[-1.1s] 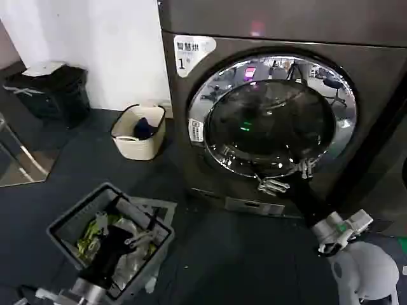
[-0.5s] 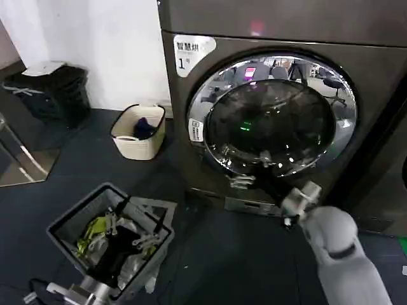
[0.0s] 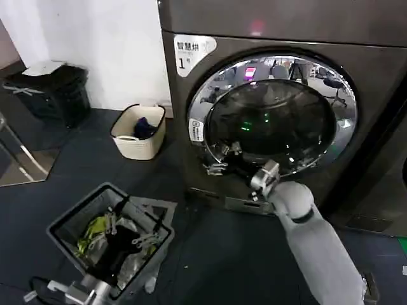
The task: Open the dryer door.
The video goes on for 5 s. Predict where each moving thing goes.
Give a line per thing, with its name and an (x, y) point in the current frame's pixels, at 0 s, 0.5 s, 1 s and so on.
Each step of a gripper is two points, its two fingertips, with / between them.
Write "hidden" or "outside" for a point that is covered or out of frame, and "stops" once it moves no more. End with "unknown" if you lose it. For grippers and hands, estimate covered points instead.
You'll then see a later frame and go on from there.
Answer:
round glass dryer door: (272, 116) (272, 116) (272, 125) (272, 138) (276, 152) (286, 162) (303, 169) (336, 183) (369, 196) (390, 191) (398, 179)
left gripper: (129, 194)/(165, 210) (133, 195)/(167, 211) (135, 184)/(166, 200) (134, 165)/(162, 182) (150, 150)/(172, 167) (193, 146)/(210, 167) (238, 157)/(256, 183) (282, 172)/(301, 204) (327, 186)/(346, 225) (365, 189)/(387, 227) (359, 181)/(384, 215)
right gripper: (202, 161)/(226, 140) (187, 152)/(213, 132) (186, 176)/(207, 147) (195, 220)/(207, 177) (211, 256)/(218, 203) (253, 254)/(261, 202) (288, 227)/(298, 185) outside outside outside outside

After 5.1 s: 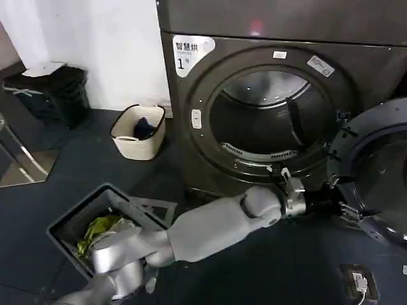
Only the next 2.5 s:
left gripper: (356, 179)/(382, 212) (366, 173)/(388, 207) (282, 170)/(296, 201) (191, 186)/(201, 215) (127, 207)/(123, 235) (103, 210)/(92, 238)

